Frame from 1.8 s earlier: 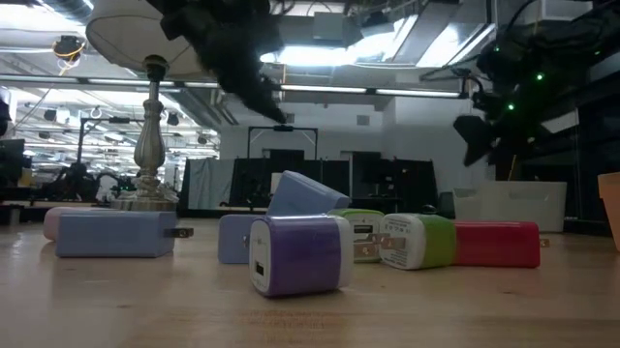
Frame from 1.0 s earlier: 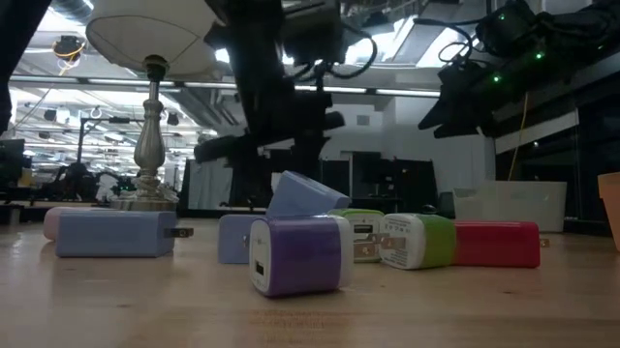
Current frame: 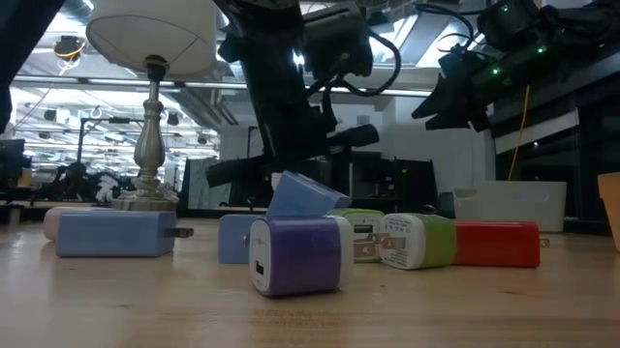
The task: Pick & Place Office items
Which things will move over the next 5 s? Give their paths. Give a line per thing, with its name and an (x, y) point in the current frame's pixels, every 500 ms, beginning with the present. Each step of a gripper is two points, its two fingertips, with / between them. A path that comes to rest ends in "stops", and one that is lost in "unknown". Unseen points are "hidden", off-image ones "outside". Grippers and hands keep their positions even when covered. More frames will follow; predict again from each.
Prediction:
teal charger: hidden hidden hidden (366, 187) (361, 155) (360, 111) (364, 92) (369, 90) (379, 88) (397, 104) (429, 142)
robot's left gripper: (333, 223)/(290, 236) (333, 234)/(287, 245) (309, 252)/(278, 258) (324, 231)/(302, 238) (338, 153)/(332, 163) (365, 92)/(366, 102) (345, 96)/(344, 107) (361, 89)/(361, 100) (366, 85)/(365, 96) (371, 77)/(371, 91) (359, 69)/(360, 82)
robot's right gripper: (411, 116)/(421, 127) (411, 115)/(420, 126) (410, 113)/(419, 125) (408, 107)/(415, 120) (404, 99)/(413, 115) (386, 94)/(395, 110) (379, 80)/(386, 99) (378, 73)/(385, 92) (379, 77)/(383, 89) (381, 86)/(383, 90) (417, 140)/(421, 141)

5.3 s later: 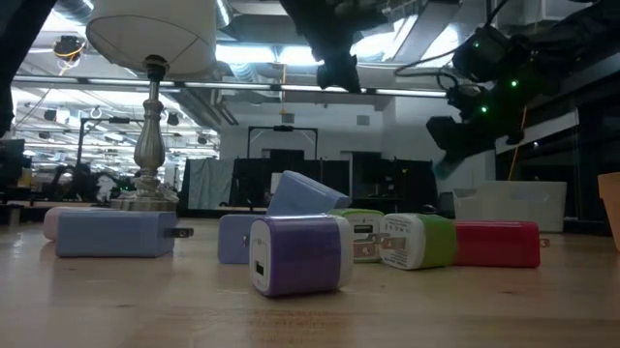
teal charger: (449, 164) (481, 178) hidden hidden hidden hidden hidden hidden hidden hidden hidden
light blue charger: (307, 202) (307, 202) (307, 202) (307, 202) (307, 202) (307, 202) (306, 202) (305, 202) (302, 202) (295, 203) (288, 203)
robot's left gripper: (356, 82)/(358, 94) (357, 92)/(359, 101) (358, 93)/(360, 102) (334, 131)/(328, 131) (352, 135)/(365, 133) (331, 180)/(362, 181) (334, 194)/(368, 192) (338, 215)/(373, 217) (329, 261)/(361, 273) (362, 201)/(378, 204) (400, 163)/(411, 162)
robot's right gripper: (446, 161)/(451, 160) (481, 173)/(486, 171) (472, 178)/(494, 172) (449, 170)/(474, 167) (426, 163)/(446, 166) (416, 159)/(431, 164) (416, 160)/(428, 165) (416, 160)/(427, 164) (416, 161)/(428, 166) (396, 117)/(405, 126) (414, 43)/(420, 57)

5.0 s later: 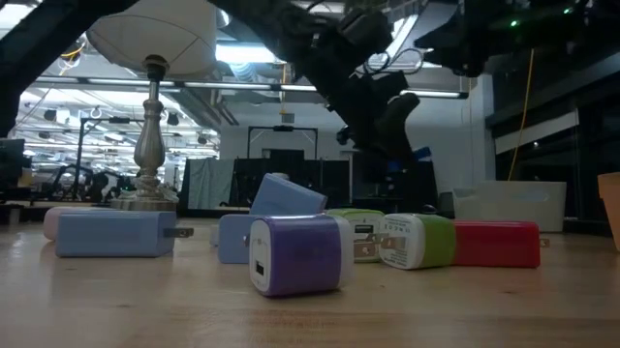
dark blue charger: (410, 159) (421, 149) (433, 139) (438, 128) (425, 101) (432, 66) (439, 51) (440, 49) (441, 47) (461, 81) (473, 111)
robot's left gripper: (400, 163)/(411, 162) (404, 129)/(411, 127) (429, 123)/(435, 120) (438, 144)/(444, 141) (419, 90)/(424, 99) (426, 61)/(429, 73) (437, 47)/(441, 59) (436, 45)/(439, 57) (436, 45)/(440, 58) (423, 34)/(430, 55) (406, 81)/(419, 91)
robot's right gripper: (414, 43)/(420, 57) (443, 48)/(456, 58) (441, 44)/(452, 55) (441, 51)/(453, 61) (443, 61)/(457, 70) (441, 51)/(451, 63) (440, 43)/(446, 59) (441, 43)/(444, 52) (441, 43)/(442, 47) (459, 78)/(463, 79) (469, 112)/(474, 111)

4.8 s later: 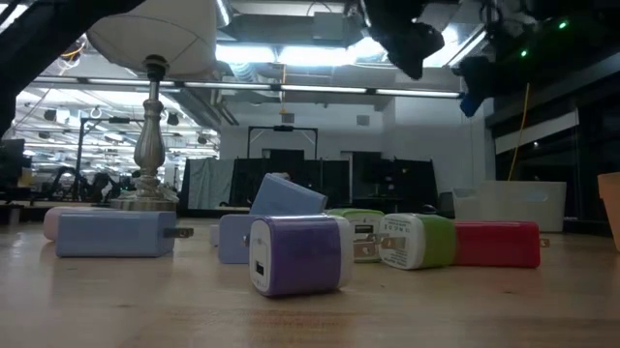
dark blue charger: (473, 101) (474, 128) (479, 127) (493, 151) (511, 185) hidden hidden hidden hidden hidden hidden
light blue charger: (288, 203) (288, 203) (288, 203) (288, 203) (288, 203) (288, 203) (288, 203) (292, 204) (318, 208) (323, 209) (328, 210)
robot's left gripper: (404, 63)/(416, 78) (426, 47)/(439, 46) outside (308, 6)/outside (308, 26)/(320, 12) (303, 64)/(314, 55) (243, 134)/(258, 129) (263, 191)/(281, 188) (289, 163)/(310, 155) (237, 208)/(274, 199) (233, 239)/(284, 239)
robot's right gripper: (468, 98)/(473, 98) (468, 127)/(473, 126) (475, 124)/(480, 124) (485, 147)/(490, 147) (495, 174)/(502, 173) (469, 169)/(484, 172) (452, 154)/(465, 161) (440, 136)/(451, 145) (439, 136)/(451, 145) (438, 133)/(448, 142) (435, 129)/(442, 139)

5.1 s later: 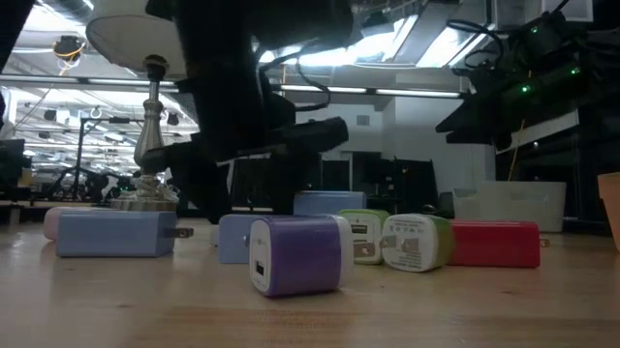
pale pink charger: (233, 235) (230, 235) (234, 214) (340, 111) (374, 59) (378, 45) (384, 43) (385, 42) (385, 41) (385, 40) hidden
robot's left gripper: (231, 242)/(284, 244) (204, 254)/(242, 260) (252, 218)/(272, 221) (383, 106)/(390, 90) (383, 68)/(380, 46) (393, 48)/(389, 25) (399, 49)/(395, 25) (399, 49)/(395, 25) (399, 47)/(394, 23) (400, 57)/(394, 26) (382, 88)/(377, 59)
robot's right gripper: (435, 129)/(442, 140) (435, 131)/(440, 142) (434, 128)/(439, 139) (434, 102)/(430, 113) (440, 50)/(426, 62) (424, 39)/(408, 52) (415, 28)/(396, 43) (404, 25)/(384, 39) (398, 29)/(388, 35) (397, 38)/(391, 41) (396, 77)/(392, 80)

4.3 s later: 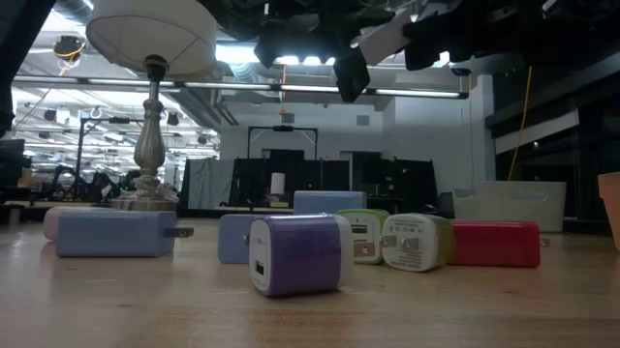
robot's left gripper: (398, 47)/(393, 23) (392, 79)/(386, 46) (353, 121)/(355, 102) (352, 119)/(352, 101) (353, 118)/(352, 99) (354, 117)/(353, 98) (365, 116)/(369, 104) (344, 18)/(352, 2) (231, 102)/(231, 89) (203, 149)/(199, 133) (182, 185)/(161, 170)
robot's right gripper: (399, 30)/(392, 34) (398, 48)/(393, 51) (391, 115)/(391, 116) (423, 148)/(427, 148) (459, 153)/(464, 152) (459, 162)/(477, 162) (404, 116)/(418, 124) (402, 35)/(395, 51) (404, 35)/(394, 53) (403, 42)/(394, 58) (406, 25)/(396, 43)

